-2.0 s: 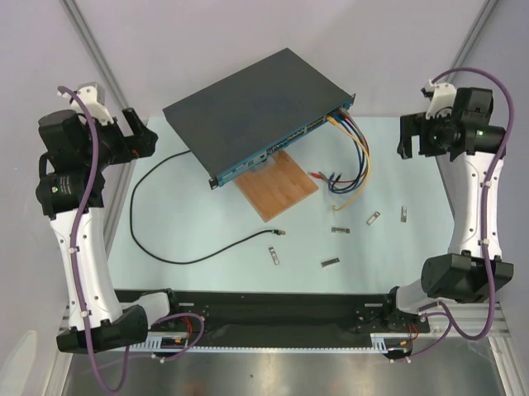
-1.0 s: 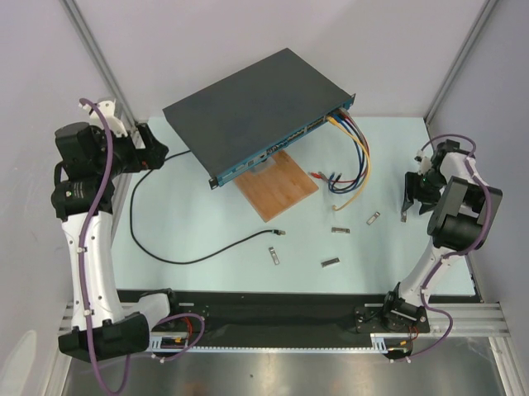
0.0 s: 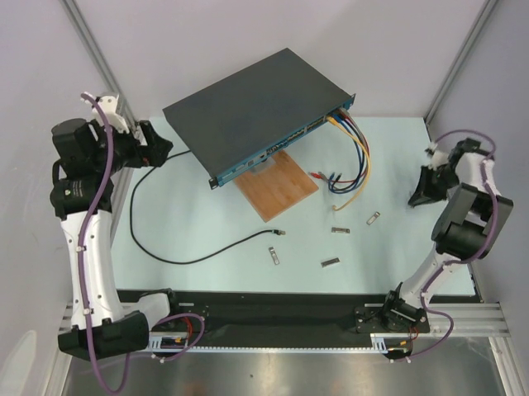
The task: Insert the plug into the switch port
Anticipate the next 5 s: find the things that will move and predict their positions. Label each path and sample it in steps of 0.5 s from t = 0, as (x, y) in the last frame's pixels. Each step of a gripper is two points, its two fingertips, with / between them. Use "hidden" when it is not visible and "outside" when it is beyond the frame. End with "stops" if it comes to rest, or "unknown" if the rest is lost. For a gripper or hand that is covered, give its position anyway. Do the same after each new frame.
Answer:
small metal transceiver plug: (411, 201) (347, 194) (303, 221) (290, 241) (287, 246) (295, 238) (304, 230) (302, 230) (302, 230) (301, 228) (302, 206)
robot's left gripper: (140, 140)/(170, 142) (202, 139)/(221, 176) (285, 208)/(277, 237) (292, 228)/(284, 248) (289, 241)/(289, 242) (291, 234)/(291, 234) (302, 238)/(302, 238) (302, 240)/(302, 240) (301, 239)/(301, 239) (300, 238)/(301, 238) (273, 165)/(279, 172)
robot's right gripper: (412, 203)/(412, 203) (352, 177)/(352, 177) (302, 228)/(302, 228) (292, 247)/(292, 247) (293, 247)/(292, 245) (323, 206)/(332, 181) (327, 237)/(330, 206) (312, 236)/(311, 217) (308, 236)/(307, 222) (306, 228)/(306, 228) (315, 206)/(315, 206)

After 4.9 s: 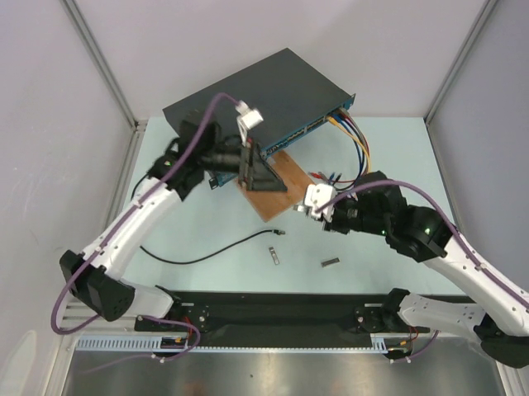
small metal transceiver plug: (302, 209) (305, 182) (296, 171) (283, 169) (279, 165) (276, 162) (276, 162) (275, 161) (273, 157) (270, 154) (269, 153)
robot's left gripper: (283, 182)/(287, 188) (184, 137)/(197, 137) (180, 168)/(189, 155) (190, 164)/(197, 151) (202, 160)/(206, 149) (206, 160)/(209, 151) stops
robot's right gripper: (313, 212)/(313, 211) (312, 187)/(312, 187) (306, 172)/(307, 172) (289, 175)/(290, 174) (282, 168)/(282, 168) (281, 167)/(281, 166) (282, 166)/(282, 166) (280, 167)/(281, 167) (278, 163)/(278, 163) (274, 159)/(276, 158) (279, 167)/(292, 157)

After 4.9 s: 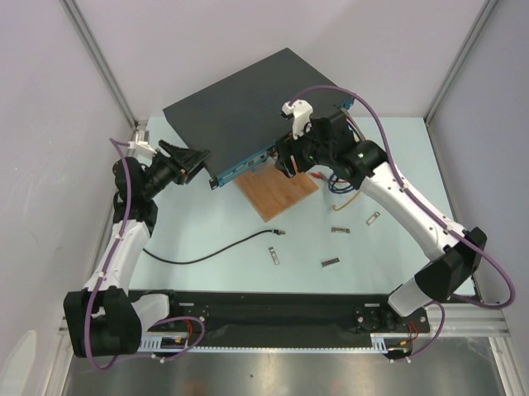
robot's left gripper: (206, 160)/(209, 151) (206, 160)/(209, 151) (206, 160)/(209, 151) (206, 160)/(209, 151) (206, 160)/(209, 151) (207, 160)/(209, 151) (207, 161)/(209, 152) (183, 167)/(188, 153) (147, 156)/(159, 144) (140, 154)/(159, 146) (146, 148)/(171, 147)
robot's right gripper: (276, 166)/(293, 154) (281, 167)/(285, 164) (276, 162)/(279, 160) (273, 157)/(275, 156) (273, 156)/(274, 155) (272, 155)/(273, 154) (276, 160)/(294, 151) (334, 172)/(359, 164) (379, 199)/(402, 203) (373, 214)/(388, 219) (373, 210)/(384, 214)

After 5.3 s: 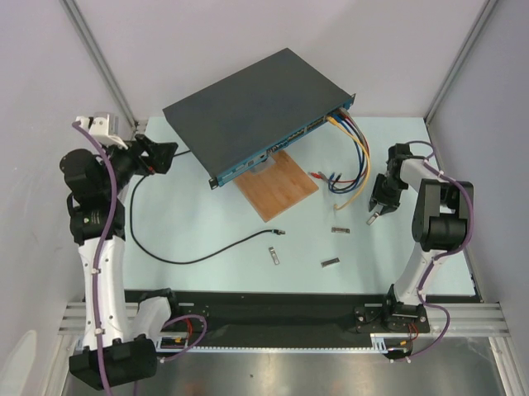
small metal transceiver plug: (373, 218) (375, 210) (380, 173) (359, 127) (319, 138) (304, 145) hidden (284, 182) (286, 192) stops
robot's left gripper: (149, 141)/(175, 142) (155, 133)/(182, 137) (197, 117)/(219, 135) (270, 128)/(289, 159) (296, 136)/(313, 164) (304, 146)/(307, 151) (288, 158)/(288, 160) (276, 175)/(276, 176) (279, 178)/(279, 180) stops
robot's right gripper: (371, 211)/(380, 214) (372, 217)/(373, 218) (389, 165)/(389, 165) (364, 119)/(364, 119) (315, 133)/(315, 133) (303, 140)/(303, 140) (321, 152)/(332, 145) (312, 185)/(320, 168) (296, 209)/(302, 187) (291, 203)/(297, 185) (290, 200)/(292, 193)

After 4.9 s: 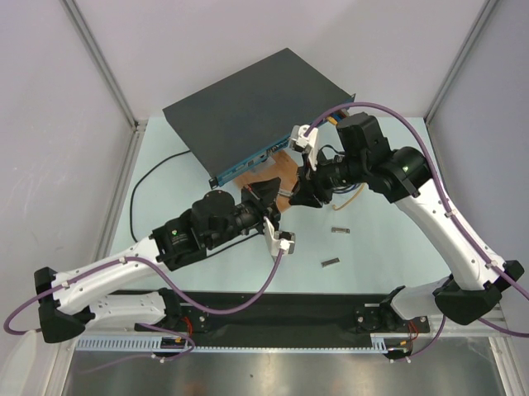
small metal transceiver plug: (285, 193) (286, 196) (299, 179) (304, 169) (298, 167) (292, 162) (286, 156) (284, 155) (283, 155) stops
robot's left gripper: (280, 181)/(280, 183) (281, 184)/(281, 185) (270, 160)/(277, 191) (184, 128)/(214, 142) (177, 160)/(185, 149) (196, 159)/(199, 145) (208, 156)/(210, 146) stops
robot's right gripper: (290, 200)/(292, 192) (291, 199)/(291, 198) (304, 186)/(304, 186) (314, 173)/(314, 173) (307, 173)/(307, 172) (298, 169)/(298, 169) (291, 163)/(292, 162) (289, 160)/(289, 160) (289, 162)/(290, 161) stops

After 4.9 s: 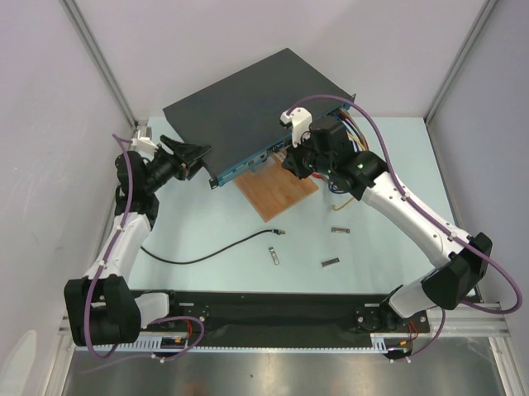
small metal transceiver plug: (280, 157) (277, 155) (276, 155) (276, 154) (275, 153) (274, 152) (272, 150) stops
robot's left gripper: (208, 156)/(210, 146) (208, 156)/(210, 146) (208, 156)/(210, 146) (208, 156)/(210, 146) (208, 156)/(210, 146) (208, 156)/(210, 147) (208, 156)/(210, 146) (208, 156)/(210, 146) (208, 156)/(210, 146) (207, 157)/(210, 147) (186, 153)/(190, 140)
robot's right gripper: (286, 163)/(286, 163) (284, 159)/(284, 159) (279, 155)/(279, 154) (276, 157)/(284, 150) (286, 164)/(292, 159) (279, 154)/(280, 153) (278, 153)/(279, 153) (276, 153)/(277, 153) (275, 153)/(276, 153) (282, 158)/(289, 155) (309, 195)/(326, 178)

